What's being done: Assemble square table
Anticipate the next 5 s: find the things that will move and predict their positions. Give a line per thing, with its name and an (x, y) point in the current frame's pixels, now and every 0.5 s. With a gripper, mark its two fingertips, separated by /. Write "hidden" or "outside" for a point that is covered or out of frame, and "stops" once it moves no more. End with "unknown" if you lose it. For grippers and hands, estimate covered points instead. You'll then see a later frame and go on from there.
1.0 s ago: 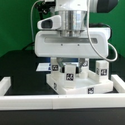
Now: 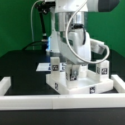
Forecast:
white table leg: (72, 77) (73, 77) (73, 77) (73, 77) (73, 77) (73, 77) (73, 77) (73, 77) (74, 77) (75, 78) (76, 78)
gripper: (71, 72)/(74, 75) (72, 72)/(73, 75) (69, 72)/(80, 76) (66, 73)/(85, 75) (63, 74)/(85, 75) (68, 74)/(79, 74) (69, 74)/(78, 74) (70, 74)/(77, 75) (72, 74)/(75, 76) (74, 74)/(74, 76) (76, 73)/(75, 77)

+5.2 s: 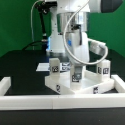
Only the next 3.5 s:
white square tabletop: (79, 84) (79, 84) (79, 84) (79, 84) (79, 84) (81, 84) (85, 85) (92, 86)
white table leg: (55, 70) (55, 70) (55, 70) (55, 70) (55, 70) (56, 70) (61, 70) (69, 70)
white table leg: (104, 71) (104, 71) (104, 71) (104, 71) (104, 71) (105, 71) (108, 74) (114, 77)
white table leg: (80, 66) (80, 66) (80, 66) (80, 66) (80, 66) (82, 66) (90, 67) (102, 69)
gripper: (74, 73)/(77, 78) (71, 72)/(87, 76) (67, 73)/(87, 75) (65, 73)/(87, 75) (71, 74)/(80, 74) (71, 74)/(78, 75) (74, 74)/(77, 77) (75, 74)/(75, 77)

